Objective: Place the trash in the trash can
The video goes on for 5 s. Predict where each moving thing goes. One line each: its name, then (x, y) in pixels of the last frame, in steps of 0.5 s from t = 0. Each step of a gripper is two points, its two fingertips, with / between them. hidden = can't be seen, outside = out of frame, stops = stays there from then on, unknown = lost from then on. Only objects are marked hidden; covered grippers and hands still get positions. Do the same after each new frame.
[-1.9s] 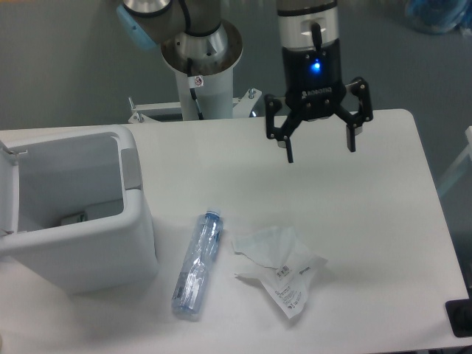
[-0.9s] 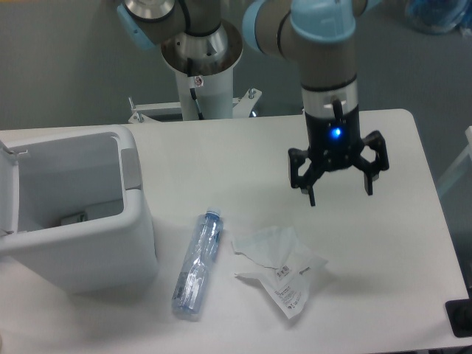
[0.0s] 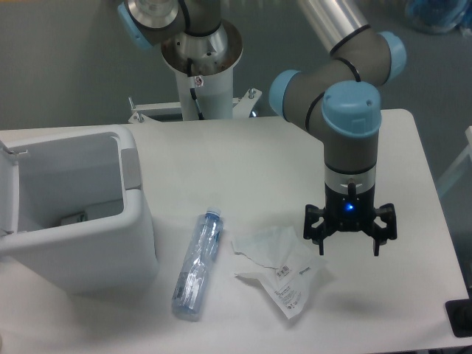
white plastic wrapper: (280, 268) (280, 268) (280, 268) (280, 268) (280, 268) (276, 280) (304, 277) (314, 270) (265, 242) (168, 193) (71, 144)
gripper: (375, 251)/(325, 251) (374, 263)/(326, 255) (363, 273)/(319, 261) (341, 278)/(302, 262) (332, 284)/(293, 267) (320, 278)/(311, 274) (320, 276)/(320, 276) (350, 245)/(349, 245) (312, 204)/(311, 204) (212, 127)/(210, 126) (119, 105)/(118, 104)

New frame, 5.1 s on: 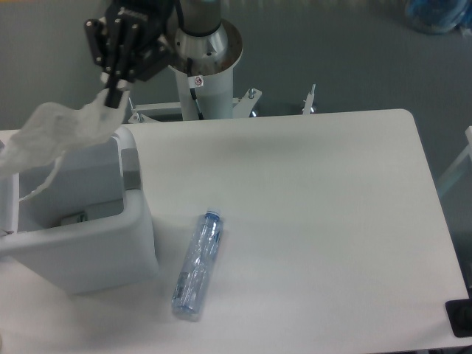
white plastic wrapper: (60, 139) (53, 150) (53, 176) (59, 187) (58, 185) (53, 190) (49, 195) (70, 208) (83, 216) stops
gripper: (115, 103)/(114, 103) (89, 128)/(88, 128) (88, 155)/(87, 154) (97, 169)/(97, 169) (88, 167)/(86, 165) (75, 179)/(73, 177) (76, 184)/(68, 174) (79, 161)/(50, 138) (115, 150)/(69, 131) (247, 180)/(193, 175) (283, 243)/(236, 241)

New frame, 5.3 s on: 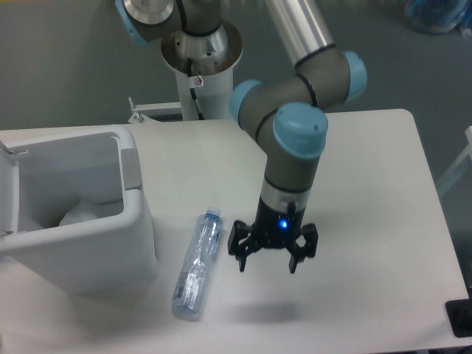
clear plastic bottle: (198, 265) (198, 265) (198, 265) (198, 265) (198, 265) (198, 264) (199, 264) (200, 263) (201, 262) (203, 260) (233, 254)
gripper: (293, 269)/(247, 268) (263, 303)/(218, 297) (229, 306)/(186, 297) (219, 304)/(178, 295) (209, 306)/(168, 295) (208, 306)/(168, 295) (207, 306)/(168, 296) (207, 308)/(172, 298) (202, 307)/(175, 299) (204, 306)/(178, 299) (245, 304)/(215, 299)

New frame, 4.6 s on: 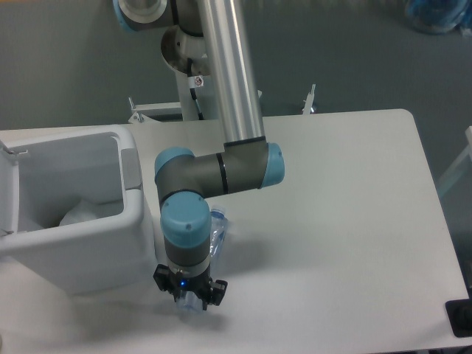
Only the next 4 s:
clear plastic bottle: (203, 260) (237, 254) (271, 247) (225, 210) (131, 184) (86, 191) (50, 197) (53, 205) (88, 209)
gripper: (205, 307)/(179, 300) (256, 304)/(225, 300) (300, 279)/(259, 282) (248, 248)/(200, 247) (151, 214)/(97, 206) (74, 221)/(22, 208) (53, 233)/(5, 219) (44, 245)/outside (45, 241)/outside

